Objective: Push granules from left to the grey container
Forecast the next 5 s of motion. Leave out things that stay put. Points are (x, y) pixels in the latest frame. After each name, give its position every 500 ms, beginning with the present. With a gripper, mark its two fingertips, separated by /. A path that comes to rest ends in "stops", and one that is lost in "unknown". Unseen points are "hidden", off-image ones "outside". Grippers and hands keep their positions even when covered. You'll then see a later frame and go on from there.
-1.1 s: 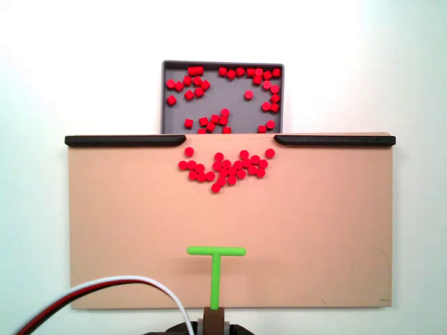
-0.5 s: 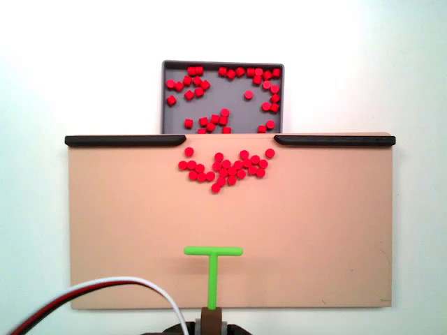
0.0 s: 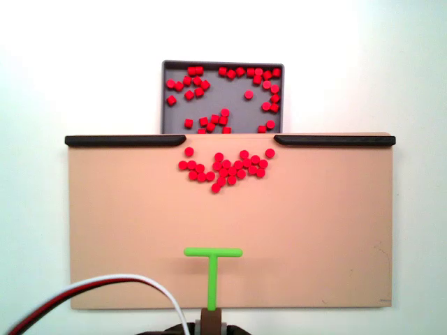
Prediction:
green T-shaped pusher: (213, 269) (209, 269) (211, 269) (212, 269) (198, 271) (187, 279) (183, 278) (136, 210) (126, 185) (146, 181) (153, 177)
robot gripper: (202, 309)/(221, 309) (199, 309)/(218, 309) (203, 310)/(221, 309) (206, 310)/(225, 308) (188, 312)/(206, 312) (159, 310)/(174, 319) (142, 290)/(149, 306) (95, 212)/(100, 229) (87, 182)/(91, 199) (109, 177)/(111, 194) (117, 172)/(118, 189)

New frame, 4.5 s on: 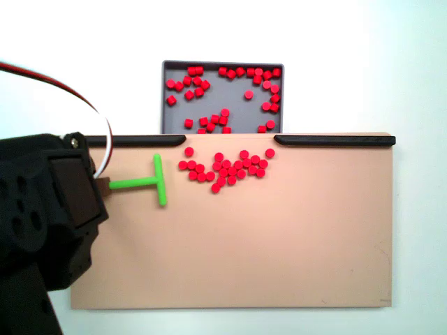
pile of red granules: (226, 169) (226, 169) (226, 169) (228, 168) (231, 167) (235, 167) (237, 166) stops
green T-shaped pusher: (146, 181) (153, 177) (159, 172) (173, 170) (185, 162) (193, 153) (198, 140) (206, 160) (217, 229) (220, 269) (211, 265)
robot gripper: (109, 177)/(111, 194) (117, 172)/(118, 189) (124, 167)/(126, 184) (140, 164)/(142, 180) (152, 159)/(155, 175) (163, 154)/(167, 170) (170, 150)/(177, 164) (180, 181)/(192, 192) (195, 263)/(212, 269) (203, 310)/(223, 312) (201, 305)/(221, 305)

